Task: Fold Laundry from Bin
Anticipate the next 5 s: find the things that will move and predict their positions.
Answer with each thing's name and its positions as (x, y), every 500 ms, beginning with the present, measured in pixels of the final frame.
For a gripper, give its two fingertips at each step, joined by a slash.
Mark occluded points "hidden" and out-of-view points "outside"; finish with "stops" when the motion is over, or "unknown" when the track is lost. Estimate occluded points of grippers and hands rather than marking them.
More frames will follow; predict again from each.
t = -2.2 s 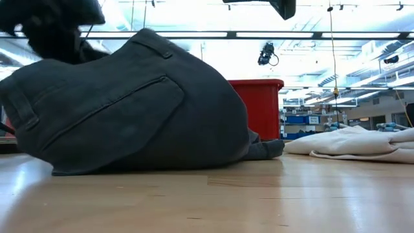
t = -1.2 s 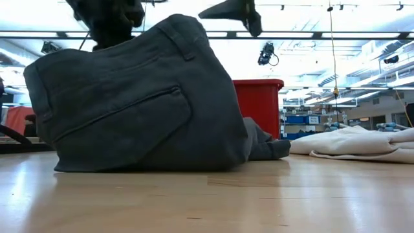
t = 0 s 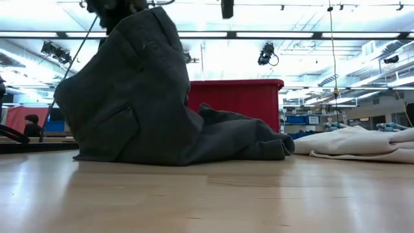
dark gray cargo shorts: (157, 106) (144, 97) (131, 91) (123, 84) (123, 79) (132, 88) (142, 100) (146, 96) (152, 92) (158, 92) (162, 94)
robot's left gripper: (149, 49)/(149, 48) (180, 26)/(180, 25) outside outside outside outside (237, 7)/outside (237, 17)/(238, 5) (198, 13)/(200, 1) (97, 10)/(93, 0) (30, 76)/outside
robot's right gripper: outside outside outside outside outside outside outside outside outside (252, 3)/(252, 4) outside/(253, 0)

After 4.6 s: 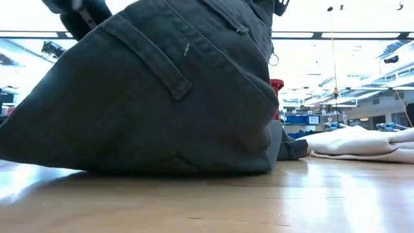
dark gray cargo shorts: (160, 93) (163, 95) (168, 92) (196, 84) (205, 53) (205, 47) (200, 52) (206, 57) (212, 57) (222, 57) (231, 55)
robot's left gripper: (68, 13)/(60, 3) (22, 94)/outside (64, 163)/outside (62, 114)/(58, 115) outside outside outside outside outside outside outside
robot's right gripper: (251, 2)/(251, 4) outside outside (263, 4)/(264, 6) outside outside outside outside outside outside outside

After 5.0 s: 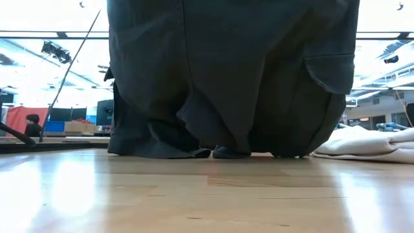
dark gray cargo shorts: (230, 55) (237, 57) (240, 59) (240, 63) (241, 73) (259, 81) (288, 84) (273, 83) (246, 87) (226, 95) (216, 100)
robot's left gripper: outside outside outside outside outside outside outside outside (212, 28)/(212, 28) (208, 34)/(209, 34) (208, 35)/(209, 34)
robot's right gripper: outside outside outside outside outside outside outside outside/(384, 17) outside/(266, 32) (166, 6)/(179, 39) (174, 35)/(182, 40)

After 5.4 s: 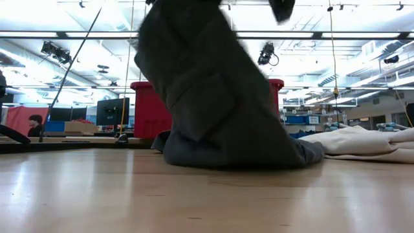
dark gray cargo shorts: (219, 96) (241, 78) (248, 79) (247, 81) (249, 79) (253, 75) (256, 77) (274, 89) (317, 126) stops
robot's left gripper: (206, 40)/(206, 40) outside outside outside outside outside outside outside outside outside outside
robot's right gripper: outside outside outside outside outside outside outside outside outside/(267, 4) outside/(392, 14) outside

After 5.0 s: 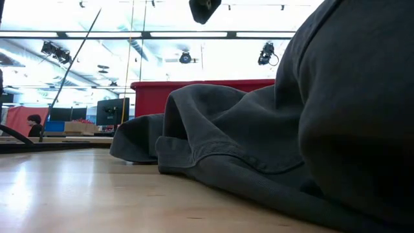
dark gray cargo shorts: (320, 129) (307, 118) (306, 112) (305, 105) (303, 100) (291, 99) (262, 95) (252, 94) (217, 85) (236, 75) (247, 62)
robot's left gripper: outside outside outside outside outside (219, 6)/(219, 6) (206, 28)/(207, 28) (202, 31)/(203, 30) (206, 12)/(206, 11) outside outside
robot's right gripper: outside outside outside outside outside outside outside (368, 127)/(280, 109) (246, 13)/(245, 15) outside outside

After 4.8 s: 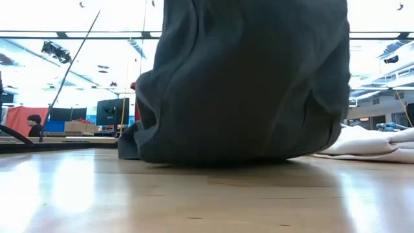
dark gray cargo shorts: (245, 65) (250, 57) (251, 62) (253, 66) (255, 67) (260, 67) (274, 64) (281, 54) (284, 53) (306, 48) (304, 48)

